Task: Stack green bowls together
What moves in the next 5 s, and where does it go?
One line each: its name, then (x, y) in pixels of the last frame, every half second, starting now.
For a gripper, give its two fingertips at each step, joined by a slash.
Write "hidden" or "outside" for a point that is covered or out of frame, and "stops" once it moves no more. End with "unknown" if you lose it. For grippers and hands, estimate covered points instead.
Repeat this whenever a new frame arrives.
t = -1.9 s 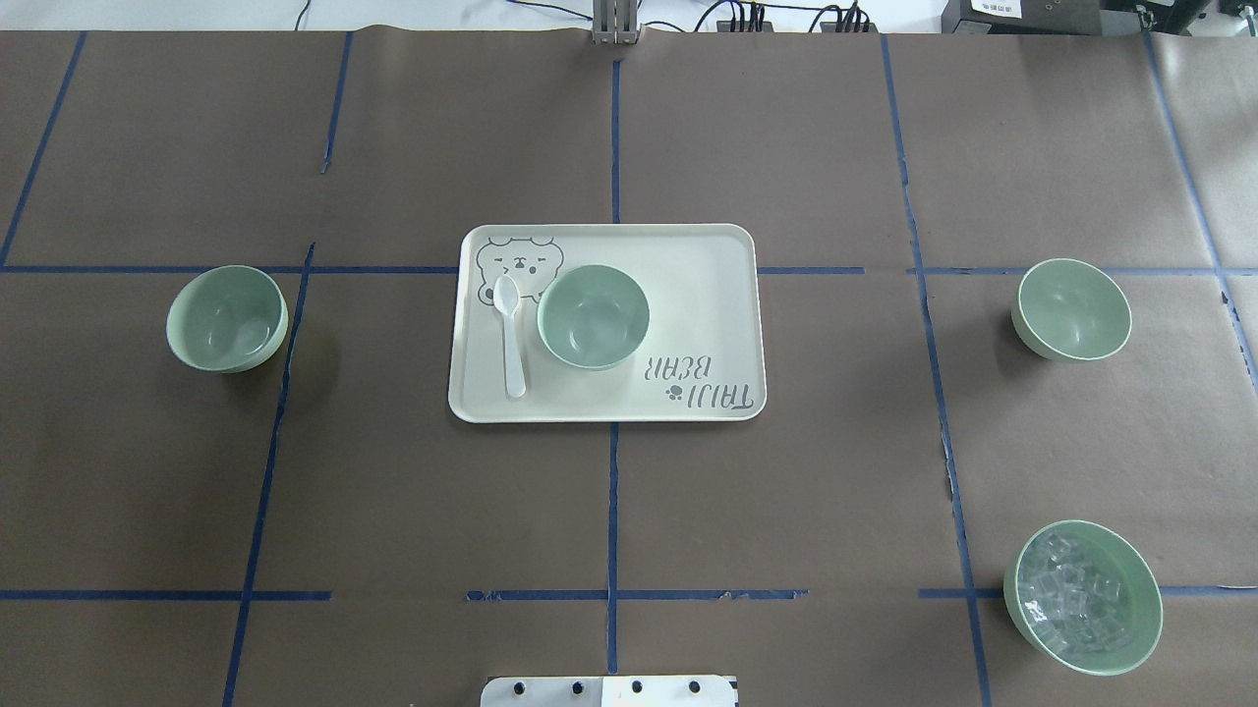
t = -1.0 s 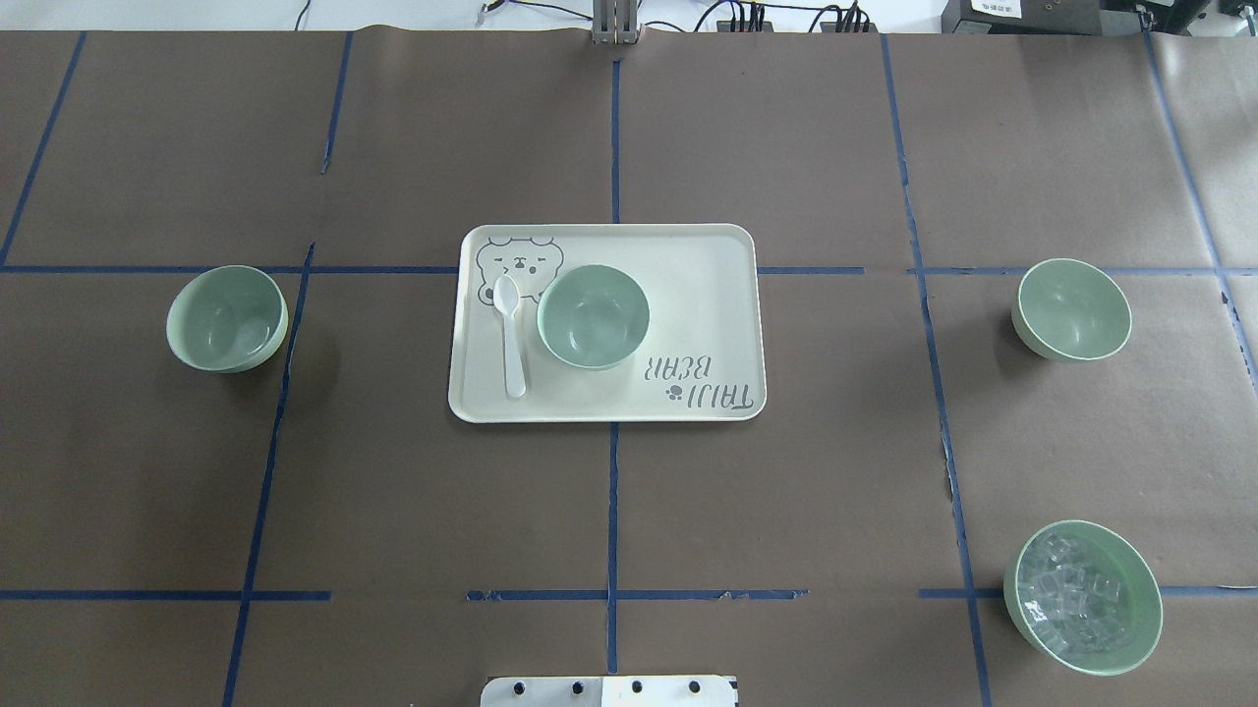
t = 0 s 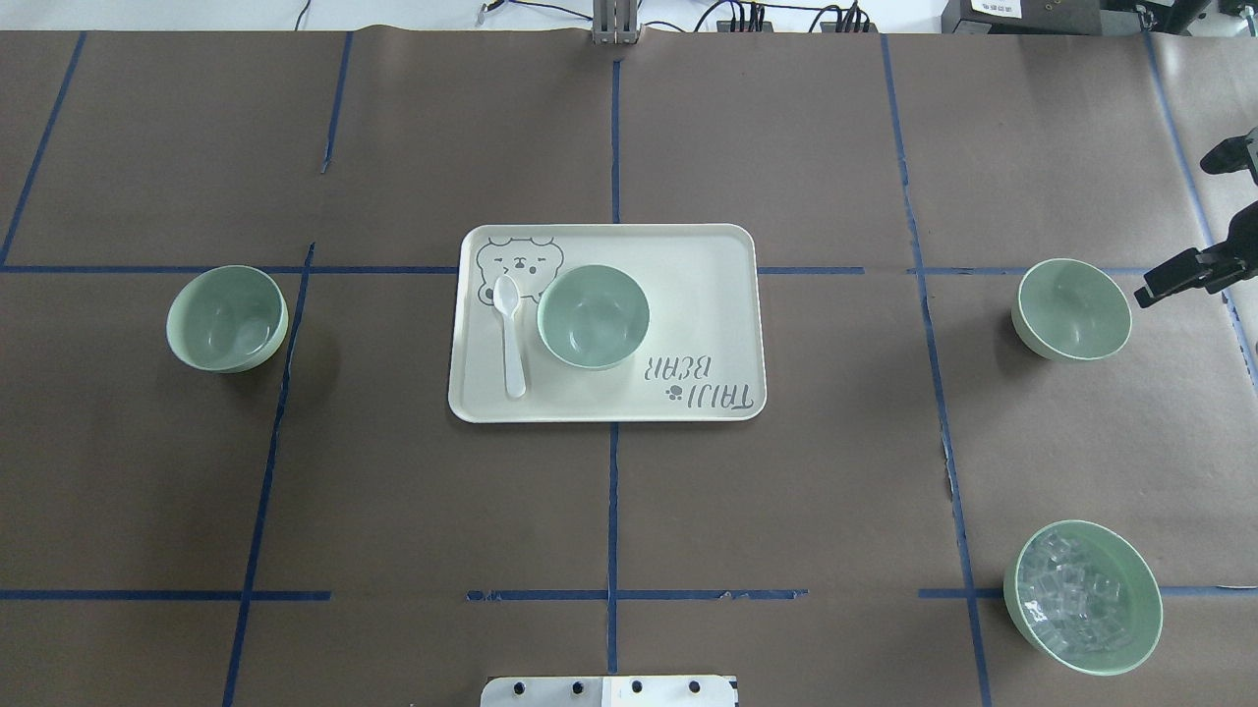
empty green bowl: (1071, 308) (1071, 308) (1071, 308) (1048, 297) (871, 292) (739, 295) (668, 298) (596, 302) (590, 308) stops
robot's right gripper: (1143, 300)/(1205, 287) (1109, 313)/(1167, 307) (1091, 318)/(1141, 314) (1089, 312)/(1092, 312) (931, 301)/(935, 302) (686, 324)/(690, 326) (630, 329)/(634, 331) (635, 329)/(638, 331) (638, 331)/(642, 333) (618, 319)/(651, 336) (619, 272)/(683, 310)

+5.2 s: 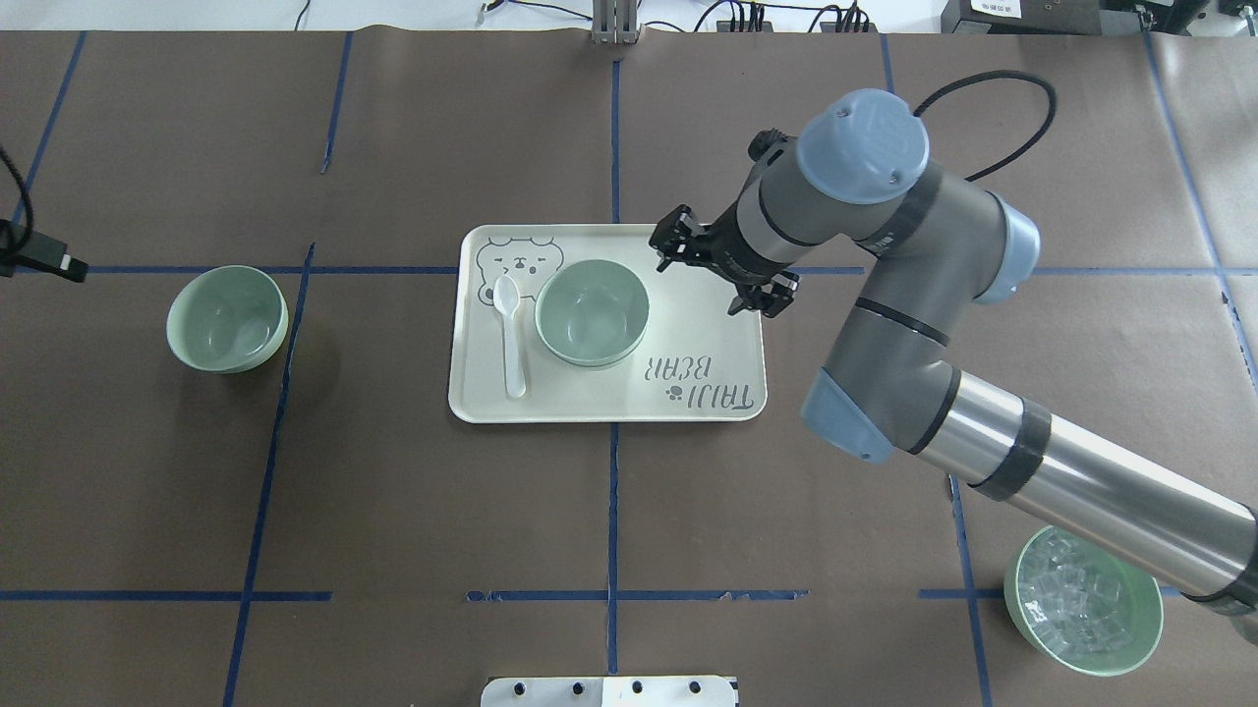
empty green bowl: (226, 318) (226, 318) (275, 294) (328, 267) (382, 240) (479, 259) (582, 282) (584, 292) (586, 297) stops
robot's left gripper: (13, 270)/(78, 276) (126, 298)/(188, 301) (164, 322)/(211, 326) (203, 320)/(206, 320) (321, 256)/(325, 255) (494, 275)/(498, 274) (532, 301)/(536, 301) (531, 311)/(535, 310) (533, 313)/(537, 312) (535, 317)/(539, 316) (520, 316)/(562, 308)
robot's right gripper: (665, 268)/(729, 306) (737, 284)/(802, 318) (739, 285)/(804, 319) (764, 275)/(829, 310) (902, 277)/(970, 299) (973, 285)/(1043, 299) stops

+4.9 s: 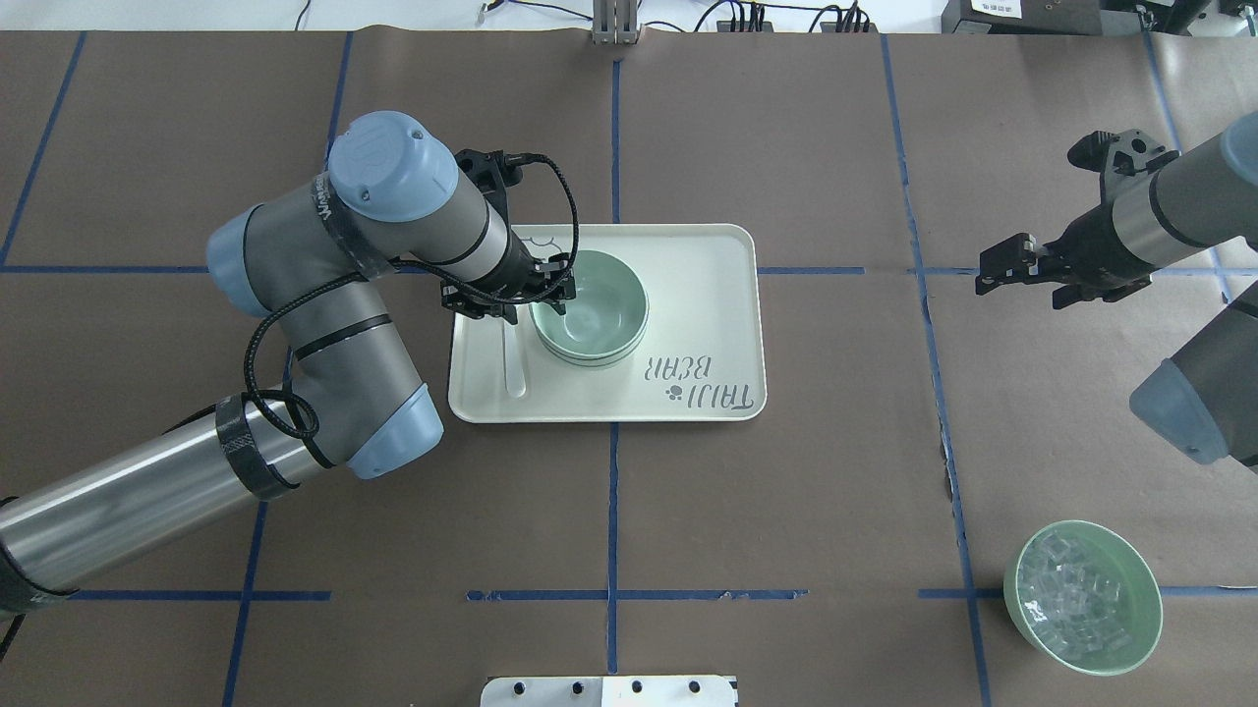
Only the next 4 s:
robot's left gripper: (523, 317)/(559, 310) (438, 265)/(511, 255) (155, 202)/(226, 221) outside outside outside outside outside outside
robot's right gripper: (978, 288)/(1049, 301) (1006, 273)/(1077, 286) (1156, 237)/(1225, 238) outside outside outside outside outside outside

